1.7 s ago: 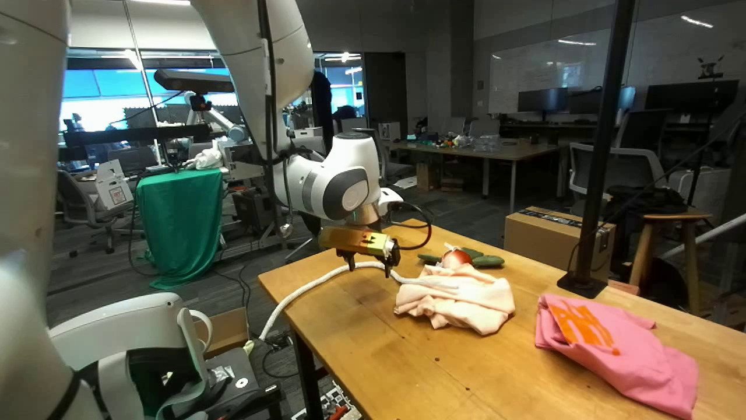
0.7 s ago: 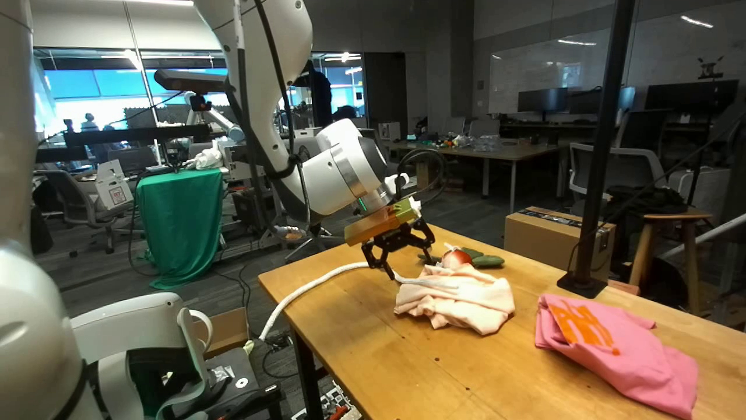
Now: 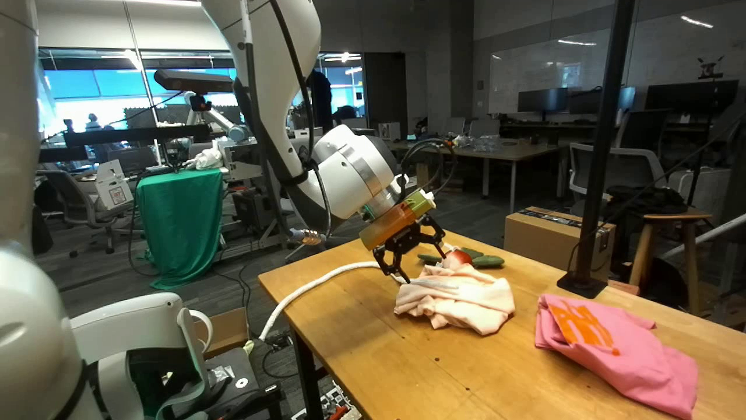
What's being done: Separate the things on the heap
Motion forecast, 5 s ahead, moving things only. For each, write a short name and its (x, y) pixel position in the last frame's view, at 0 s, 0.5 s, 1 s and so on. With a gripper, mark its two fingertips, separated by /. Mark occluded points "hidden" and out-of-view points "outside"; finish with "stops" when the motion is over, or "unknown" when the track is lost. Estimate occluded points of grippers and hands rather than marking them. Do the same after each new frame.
white rope: (351, 281) (351, 281) (351, 281) (351, 281) (351, 281) (351, 281) (351, 281) (347, 281) (342, 282) (336, 282) (329, 281)
gripper: (441, 256)/(409, 279) (458, 262)/(426, 288) (458, 263)/(429, 289) (458, 261)/(432, 286) (454, 272)/(444, 282) (453, 281)/(451, 282) (452, 282)/(450, 283) (446, 281)/(445, 282) (429, 283)/(427, 284) (410, 288)/(409, 289) (392, 290)/(390, 291)

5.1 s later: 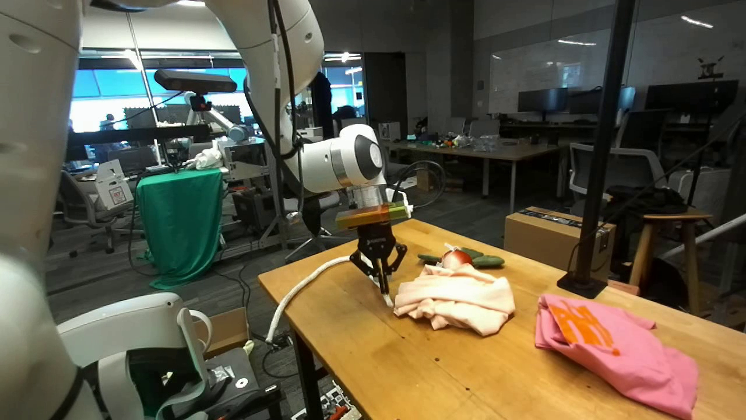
gripper: (387, 290)/(386, 291) (377, 288)/(375, 288) (371, 290)/(369, 289) (372, 289)/(364, 287) (384, 289)/(357, 281) (396, 285)/(362, 277) (419, 274)/(383, 273) (446, 267)/(409, 272) (463, 272)/(425, 277) (469, 276)/(431, 280) (469, 287)/(430, 289)

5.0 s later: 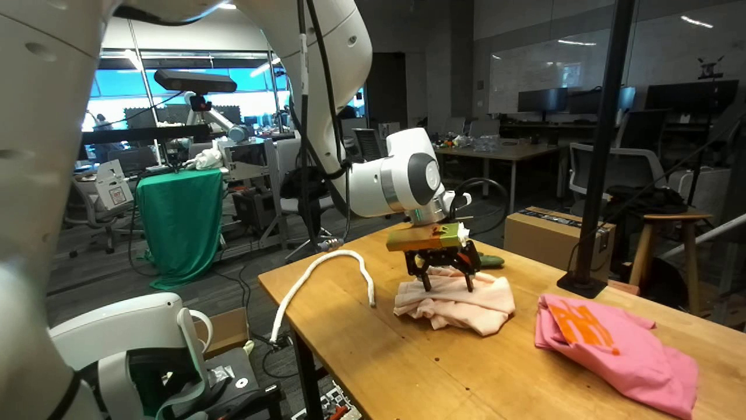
peach cloth: (457, 299) (457, 300) (457, 301) (457, 302) (456, 303) (461, 310) (466, 317) (463, 325) (455, 333) (444, 342) (432, 353)
gripper: (469, 287)/(430, 289) (466, 292)/(426, 291) (463, 297)/(423, 292) (464, 305)/(423, 298) (463, 308)/(423, 301) (466, 312)/(425, 305) (473, 326)/(430, 317) (468, 344)/(425, 331) (459, 355)/(416, 339) (449, 362)/(404, 345) (435, 364)/(390, 346)

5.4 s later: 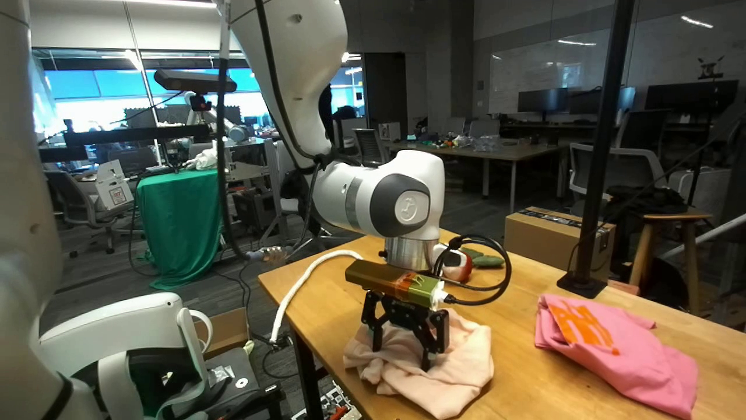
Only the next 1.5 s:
gripper: (423, 369)/(378, 350) (414, 371)/(369, 351) (420, 352)/(374, 335) (441, 310)/(391, 302)

